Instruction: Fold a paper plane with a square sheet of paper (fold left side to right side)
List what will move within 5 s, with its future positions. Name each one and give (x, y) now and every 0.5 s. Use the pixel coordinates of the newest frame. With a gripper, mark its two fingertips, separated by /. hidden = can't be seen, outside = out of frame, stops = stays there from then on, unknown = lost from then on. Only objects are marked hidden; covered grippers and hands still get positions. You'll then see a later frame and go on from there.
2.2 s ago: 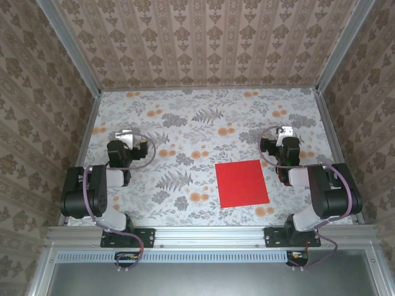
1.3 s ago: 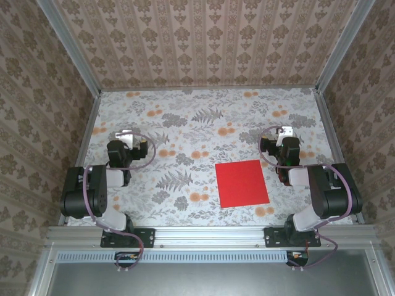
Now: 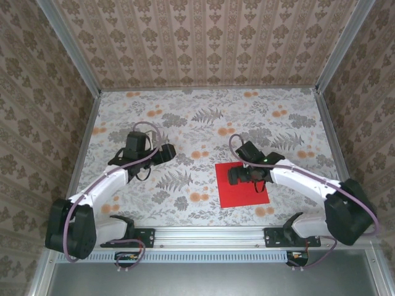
red square paper: (242, 183) (236, 177) (225, 168) (219, 159) (215, 154) stops
robot's left gripper: (158, 156)/(173, 151) (158, 157)/(175, 152) (155, 155)/(172, 151) (153, 155)/(171, 150) (160, 152)/(176, 147) (191, 160)/(201, 157) (198, 161)/(205, 159) (198, 165)/(204, 163) stops
robot's right gripper: (233, 178)/(255, 174) (229, 186)/(248, 181) (215, 172)/(234, 168) (205, 158)/(224, 155) (204, 153)/(224, 150) (226, 151)/(246, 151) (222, 146)/(241, 147) (218, 142)/(238, 143) (217, 143)/(236, 144) (212, 148)/(228, 148) (212, 153)/(219, 153)

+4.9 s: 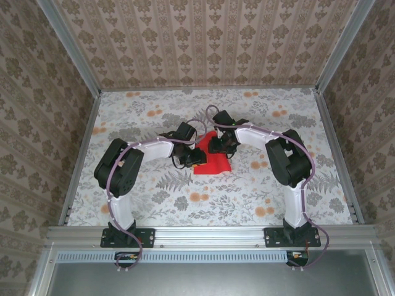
red square paper: (213, 154) (212, 152) (220, 129) (209, 120) (204, 116) (207, 120) (211, 140) (210, 161) (206, 169) (207, 170) (209, 169)
robot's left gripper: (199, 164)/(205, 163) (189, 150)/(197, 147) (174, 127)/(182, 122) (190, 113)/(192, 114) (194, 113)/(194, 114) (194, 115)/(194, 115) (198, 137)/(198, 137) (195, 159)/(195, 159) (190, 167)/(190, 167) (190, 166)/(192, 166) (198, 162)/(207, 158)
robot's right gripper: (212, 152)/(221, 152) (212, 150)/(218, 151) (212, 129)/(215, 129) (205, 117)/(206, 116) (205, 117)/(205, 116) (213, 115)/(216, 114) (221, 133)/(231, 134) (225, 147)/(236, 149) (225, 162)/(227, 162) (222, 165)/(224, 165) (222, 164)/(224, 165)

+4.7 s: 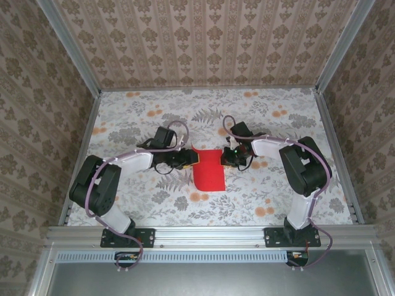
robot's left gripper: (193, 164)/(199, 161) (200, 164)/(209, 160) (204, 164)/(209, 162) (205, 163)/(208, 162) (199, 164)/(207, 162) (200, 165)/(209, 163) (200, 169)/(209, 167) stops
robot's right gripper: (222, 164)/(224, 165) (222, 164)/(224, 165) (220, 154)/(226, 156) (212, 157)/(216, 159) (217, 159)/(217, 159) (219, 162)/(220, 162) (220, 161)/(226, 162) (233, 152)/(244, 154) (233, 153)/(244, 155) (230, 156)/(238, 158) (224, 165)/(226, 165)

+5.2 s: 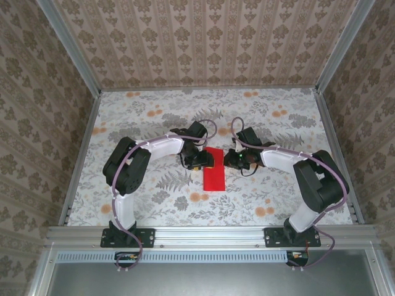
robot's left gripper: (200, 169)/(210, 168) (200, 169)/(210, 168) (200, 169)/(210, 168) (200, 169)/(210, 168) (199, 157)/(209, 156) (212, 166)/(214, 165) (207, 173)/(209, 173) (201, 173)/(202, 173) (205, 167)/(207, 167) (208, 172)/(209, 172) (207, 173)/(209, 173)

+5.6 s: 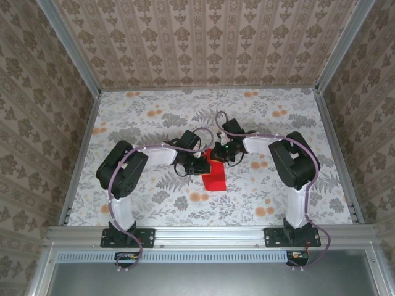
robot's left gripper: (208, 173)/(209, 173) (207, 176)/(209, 176) (206, 188)/(208, 188) (204, 186)/(206, 186) (208, 169)/(210, 169) (207, 173)/(210, 173) (207, 173)/(210, 173) (207, 173)/(210, 173) (208, 167)/(211, 166) (208, 166)/(210, 165) (207, 164)/(208, 164)
robot's right gripper: (211, 159)/(211, 160) (211, 159)/(212, 159) (212, 159)/(212, 159) (212, 159)/(212, 159) (211, 159)/(212, 159) (211, 158)/(213, 159) (220, 160)/(222, 160) (220, 178)/(222, 178) stops

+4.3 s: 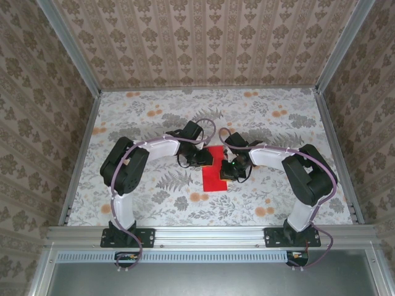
robot's left gripper: (208, 165)/(211, 165) (207, 163)/(208, 163) (207, 163)/(207, 163) (207, 160)/(207, 160) (205, 151)/(206, 151) (204, 143)/(205, 142) (194, 138)/(195, 137) (206, 155)/(208, 155) (205, 155)/(207, 155) (205, 155)/(207, 155) (202, 152)/(208, 151)
robot's right gripper: (222, 179)/(223, 180) (222, 179)/(224, 180) (223, 180)/(224, 180) (223, 179)/(224, 179) (222, 178)/(223, 178) (222, 178)/(223, 178) (220, 172)/(226, 173) (230, 159)/(241, 164) (224, 172)/(232, 177) (220, 175)/(226, 179) (218, 167)/(224, 171)

